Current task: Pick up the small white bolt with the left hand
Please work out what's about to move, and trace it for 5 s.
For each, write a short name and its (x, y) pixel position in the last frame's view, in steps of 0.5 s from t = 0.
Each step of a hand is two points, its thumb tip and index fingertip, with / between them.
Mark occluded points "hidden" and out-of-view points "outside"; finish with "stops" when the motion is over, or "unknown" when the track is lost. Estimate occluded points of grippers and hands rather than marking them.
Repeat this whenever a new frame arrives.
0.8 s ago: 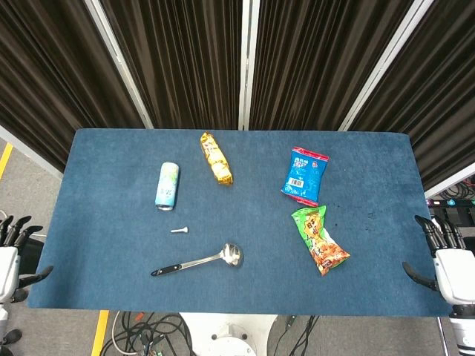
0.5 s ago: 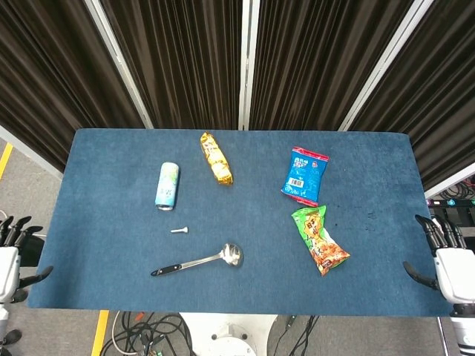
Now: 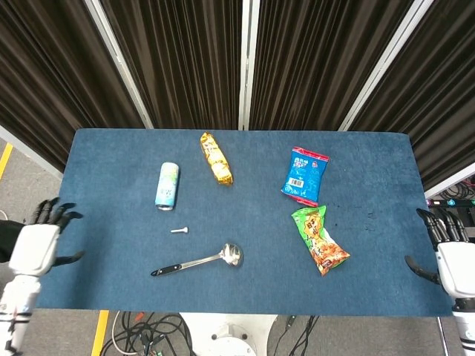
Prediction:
small white bolt: (180, 230) (180, 230) (180, 230) (180, 230) (179, 230) (177, 231) (170, 230) (170, 231) (175, 228) stops
left robot hand: (83, 253)/(82, 216) (148, 244)/(151, 222) (162, 240)/(163, 223) (174, 236)/(173, 225) (175, 234)/(174, 227) (172, 234)/(171, 228) (165, 233)/(164, 226) (166, 233)/(165, 226) (171, 231)/(171, 224) (174, 231)/(172, 224) (176, 232)/(174, 225)
right robot hand: (406, 257)/(417, 209) (405, 255)/(416, 208) (408, 257)/(419, 210) (411, 258)/(422, 212) (411, 259)/(423, 212) (411, 260)/(423, 213) (411, 260)/(424, 214) (411, 261)/(424, 214) (413, 261)/(425, 215) stops

